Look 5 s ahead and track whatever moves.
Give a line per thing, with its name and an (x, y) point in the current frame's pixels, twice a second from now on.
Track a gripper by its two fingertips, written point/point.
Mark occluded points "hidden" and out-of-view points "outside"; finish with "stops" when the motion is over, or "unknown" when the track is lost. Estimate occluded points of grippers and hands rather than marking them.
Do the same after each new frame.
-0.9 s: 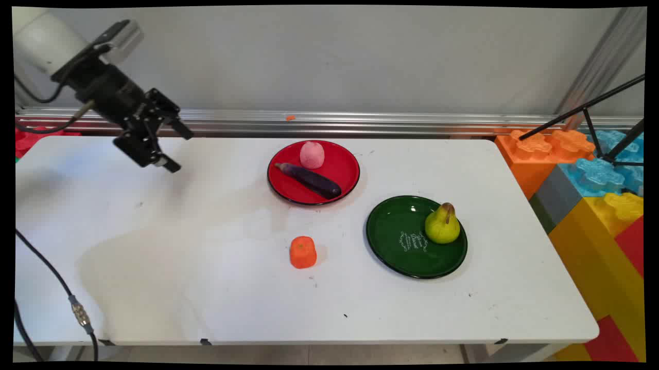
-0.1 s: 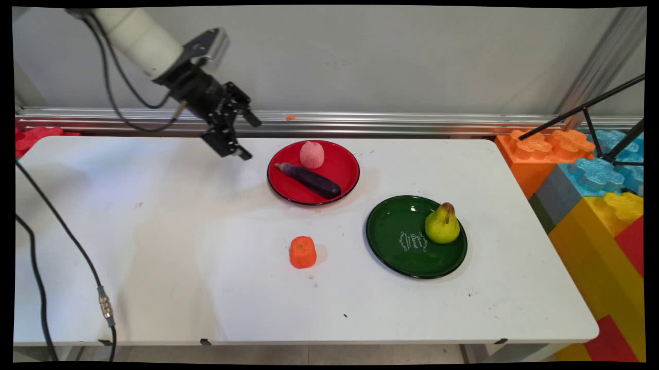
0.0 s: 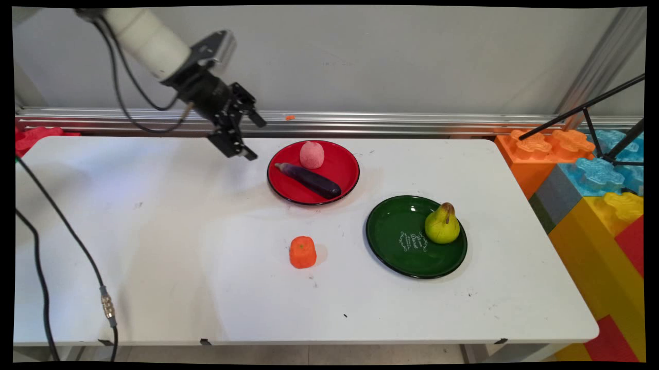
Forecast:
purple eggplant: (311, 181) (311, 181) (311, 181) (311, 181) (311, 181) (311, 181) (312, 182) (312, 180) (314, 174) (300, 164) (283, 154)
black robot gripper: (254, 157)/(264, 124) (281, 168)/(290, 135) (299, 177)/(308, 146) (303, 182)/(312, 153) (308, 188)/(317, 159) (312, 192)/(320, 166) (314, 189)/(320, 172) (316, 186)/(320, 174) (316, 180)/(320, 168) (302, 170)/(307, 157) (286, 159)/(292, 147)

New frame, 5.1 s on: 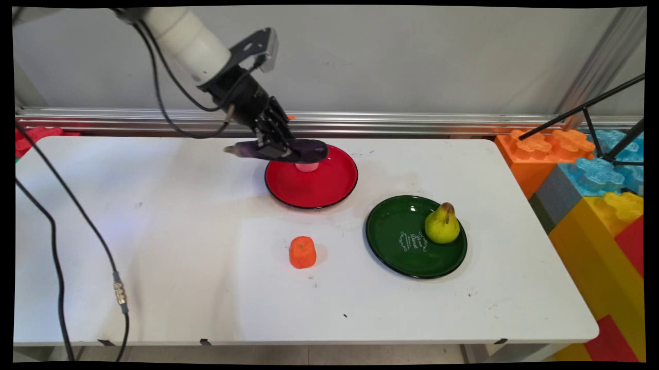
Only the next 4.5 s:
purple eggplant: (279, 151) (264, 160) (258, 180) (267, 211) (281, 238) (296, 265) (307, 277) (312, 284) (317, 286) (323, 287)
black robot gripper: (282, 156)/(288, 144) (268, 165)/(275, 152) (265, 187)/(272, 172) (272, 219)/(279, 202) (287, 247)/(293, 230) (303, 275)/(307, 258) (314, 286)/(318, 269) (318, 293)/(322, 275) (323, 295)/(327, 278) (328, 296)/(333, 280)

